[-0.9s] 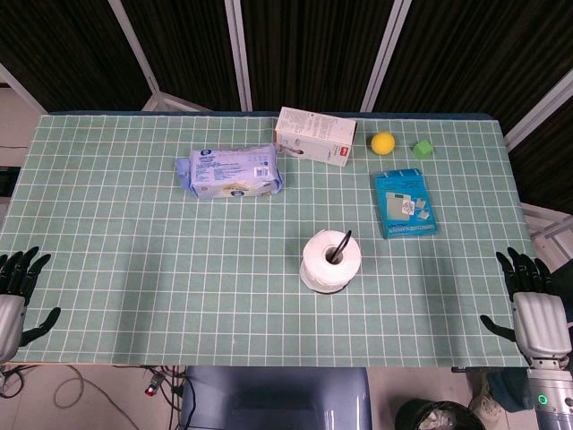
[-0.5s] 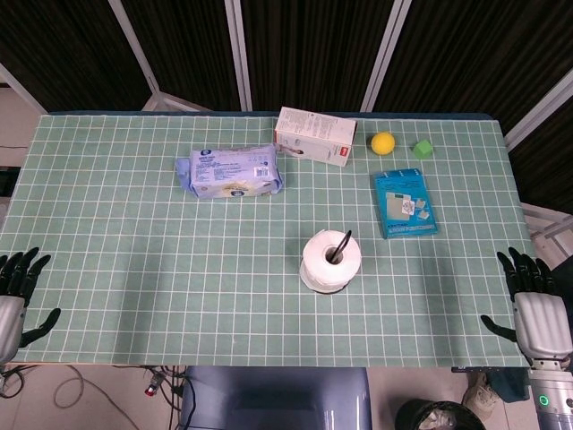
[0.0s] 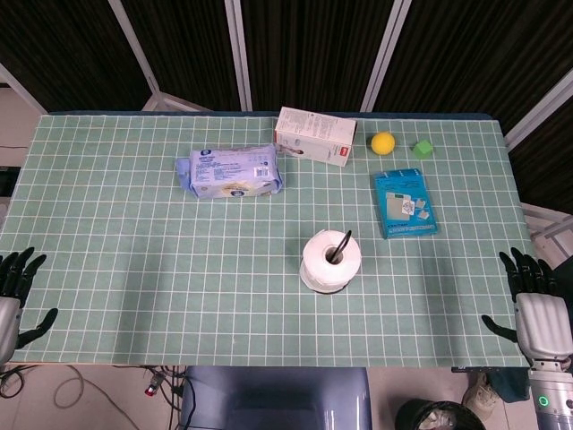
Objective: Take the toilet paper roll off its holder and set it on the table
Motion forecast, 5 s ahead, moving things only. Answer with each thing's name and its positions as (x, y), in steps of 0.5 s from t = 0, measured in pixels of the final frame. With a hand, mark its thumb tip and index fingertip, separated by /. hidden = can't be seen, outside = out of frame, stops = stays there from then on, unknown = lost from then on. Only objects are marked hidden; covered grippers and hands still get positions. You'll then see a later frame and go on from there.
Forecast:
white toilet paper roll: (330, 261) (330, 261) (330, 261) (330, 261) (330, 261) (329, 261) (324, 259) (322, 256) (324, 252) (353, 226) (404, 184)
black wire roll holder: (329, 263) (329, 263) (329, 263) (329, 263) (329, 263) (329, 263) (325, 262) (320, 257) (317, 257) (326, 254) (331, 252)
right robot hand: (483, 316)/(500, 253) (446, 313)/(470, 250) (389, 298)/(406, 235) (354, 292)/(368, 230) (340, 291)/(353, 230) (330, 289)/(345, 230) (321, 286)/(338, 228) (318, 280)/(339, 230) (322, 277)/(343, 226) (354, 260)/(377, 196) (402, 228)/(438, 151)

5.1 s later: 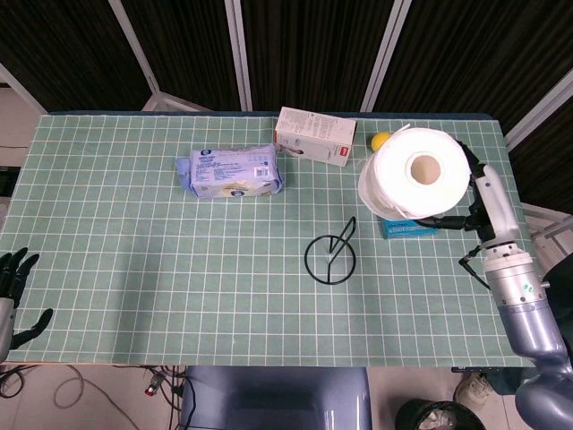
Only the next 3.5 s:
white toilet paper roll: (415, 174) (452, 207) (434, 281) (388, 306) (387, 305) (393, 305) stops
right robot hand: (414, 220)/(452, 141) (449, 243)/(481, 177) (439, 313)/(456, 251) (394, 335)/(402, 274) (395, 332)/(400, 267) (428, 326)/(435, 259) (471, 328)/(474, 261) (488, 323)/(491, 262)

